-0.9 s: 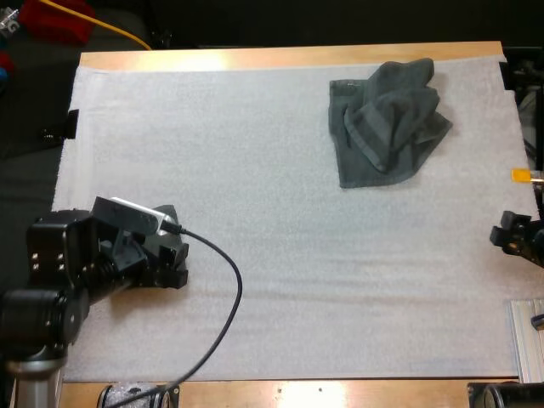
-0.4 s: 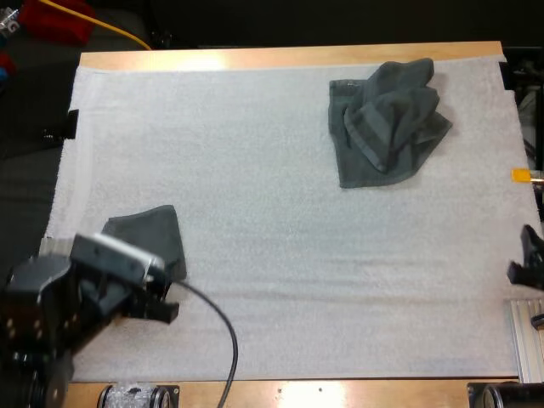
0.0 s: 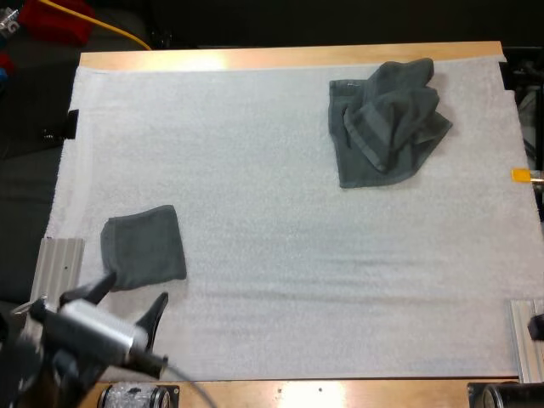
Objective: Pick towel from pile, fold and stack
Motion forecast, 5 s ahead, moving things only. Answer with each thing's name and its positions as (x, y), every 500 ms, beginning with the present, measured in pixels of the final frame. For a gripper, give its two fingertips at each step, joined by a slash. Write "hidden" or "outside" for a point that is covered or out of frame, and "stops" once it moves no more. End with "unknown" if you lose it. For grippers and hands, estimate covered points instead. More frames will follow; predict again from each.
robot's left gripper: (115, 283)/(161, 298) (110, 345)/(158, 363) (128, 359)/(171, 375) (127, 316)/(171, 332) (142, 296)/(183, 310) (145, 294)/(185, 308) (145, 294)/(185, 307) (154, 296)/(192, 313) stops
robot's right gripper: outside outside outside (542, 296)/outside (523, 280)/outside (504, 286)/outside stops

